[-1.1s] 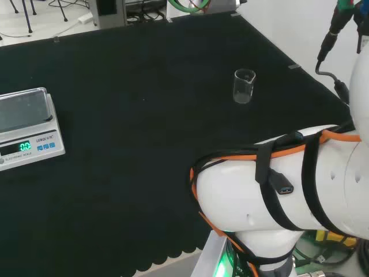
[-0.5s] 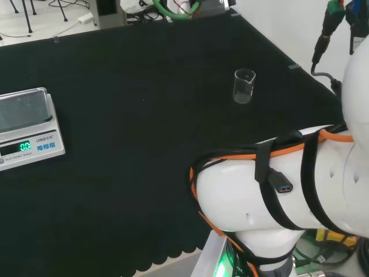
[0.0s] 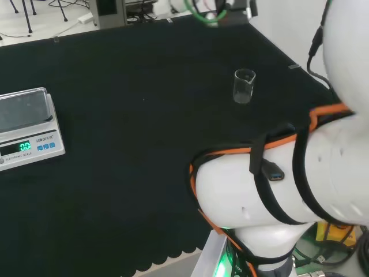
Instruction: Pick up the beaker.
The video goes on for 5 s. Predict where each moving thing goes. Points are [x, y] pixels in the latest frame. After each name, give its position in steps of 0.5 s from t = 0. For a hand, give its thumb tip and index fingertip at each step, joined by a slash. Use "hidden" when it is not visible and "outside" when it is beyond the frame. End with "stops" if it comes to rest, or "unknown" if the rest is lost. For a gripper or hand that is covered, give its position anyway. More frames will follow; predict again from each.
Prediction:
clear glass beaker: [243, 87] [243, 87] [243, 87] [243, 87] [243, 87] [243, 87] hidden hidden hidden [228, 77] [217, 69]
robot hand: [157, 9]/[212, 24] [184, 37]/[226, 46] [194, 57]/[231, 65] [207, 66]/[243, 72] [221, 74]/[256, 79] [230, 79]/[262, 82] [241, 84]/[269, 86] [240, 86]/[262, 87] [233, 84]/[251, 86] [219, 77]/[236, 78] [208, 72]/[227, 73]

